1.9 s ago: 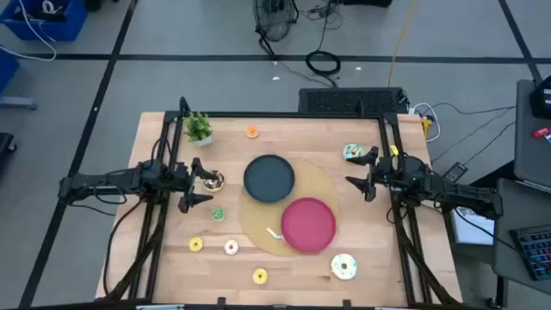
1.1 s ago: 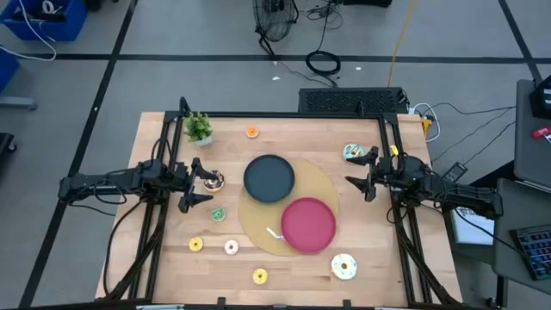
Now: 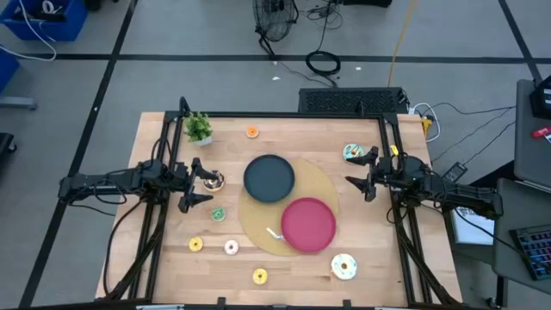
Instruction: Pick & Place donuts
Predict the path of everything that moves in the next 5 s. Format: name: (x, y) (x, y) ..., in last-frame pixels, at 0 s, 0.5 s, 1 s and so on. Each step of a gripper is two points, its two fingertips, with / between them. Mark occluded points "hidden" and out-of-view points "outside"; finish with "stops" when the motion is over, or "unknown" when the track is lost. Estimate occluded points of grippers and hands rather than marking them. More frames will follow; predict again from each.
robot's right gripper: (343, 177)/(345, 162) (343, 177)/(345, 162) (343, 177)/(345, 162) (343, 177)/(345, 162) (343, 177)/(345, 162) (344, 176)/(344, 163) (349, 154)/(356, 145) (342, 156)/(353, 147) (345, 162)/(356, 152) (350, 160)/(360, 150) (349, 161)/(361, 151)

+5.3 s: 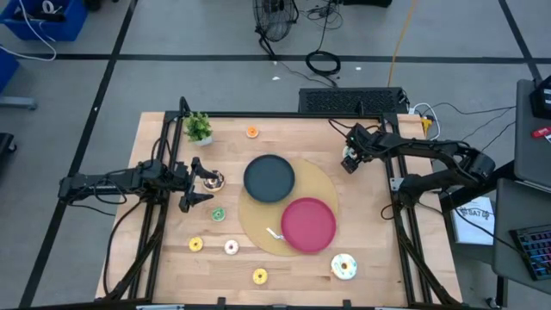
teal donut with brown stripes: (354, 153) (353, 153) (335, 155) (319, 184) (315, 210) stops
robot's right gripper: (348, 162)/(359, 153) (349, 161)/(356, 155) (334, 160)/(338, 156) (320, 190)/(321, 183) (318, 217)/(318, 209) (319, 221)/(319, 213) (318, 224)/(317, 209) (317, 221)/(316, 205) (318, 217)/(318, 201) (317, 221)/(316, 204) (313, 221)/(311, 203)

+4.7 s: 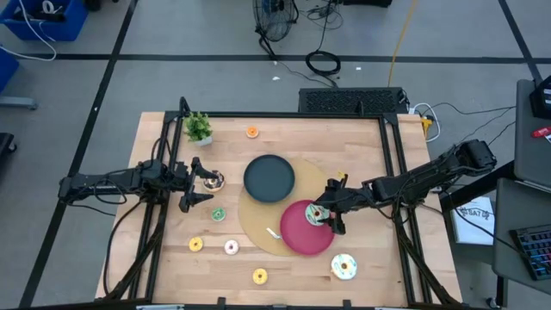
robot's right gripper: (316, 220)/(314, 203) (316, 230)/(311, 212) (331, 255)/(320, 239) (350, 278)/(333, 265) outside/(352, 306) (344, 292)/(338, 270) (347, 272)/(349, 252) (347, 277)/(350, 258) stops

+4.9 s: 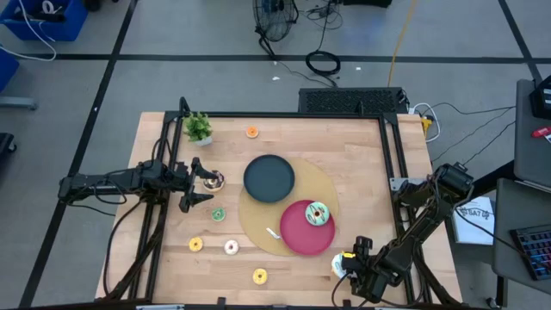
pale blue sprinkled donut: (344, 266) (344, 266) (344, 266) (344, 266) (344, 266) (343, 267) (344, 267) (344, 267) (344, 266) (339, 263) (331, 256)
robot's right gripper: (348, 277)/(350, 259) (348, 274)/(349, 261) (348, 274)/(349, 261) (350, 275)/(348, 261) (347, 274)/(349, 261) (349, 276)/(349, 261) (347, 274)/(347, 260) (350, 276)/(349, 261) (351, 274)/(349, 260) (351, 274)/(349, 259) (336, 263)/(335, 247)

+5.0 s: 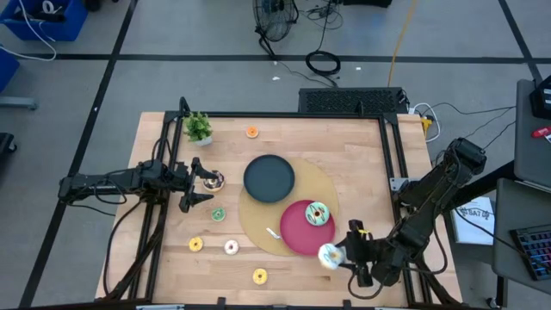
pale blue sprinkled donut: (331, 256) (319, 248) (316, 237) (313, 233) (312, 241) (305, 246) (303, 242) (307, 236) (309, 238) (314, 236) (318, 234)
robot's right gripper: (336, 263)/(335, 247) (323, 256)/(322, 240) (316, 241)/(316, 227) (319, 237)/(319, 223) (316, 248)/(313, 234) (310, 258)/(306, 242) (310, 243)/(309, 228) (312, 244)/(312, 229) (315, 245)/(314, 231) (319, 242)/(318, 228) (322, 242)/(322, 228)

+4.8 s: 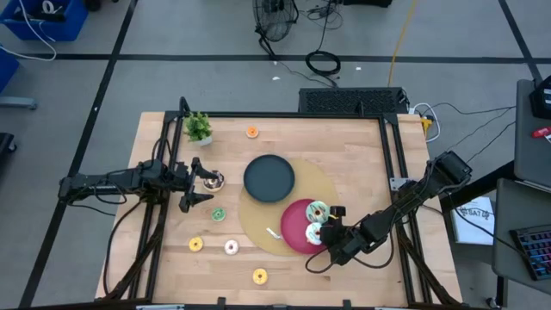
robot's right gripper: (322, 239)/(322, 226) (322, 245)/(322, 231) (322, 247)/(322, 230) (322, 246)/(323, 229) (324, 245)/(324, 227) (325, 246)/(325, 229) (325, 249)/(327, 232) (325, 250)/(328, 234) (327, 250)/(326, 233) (326, 250)/(326, 233) (324, 245)/(326, 228)

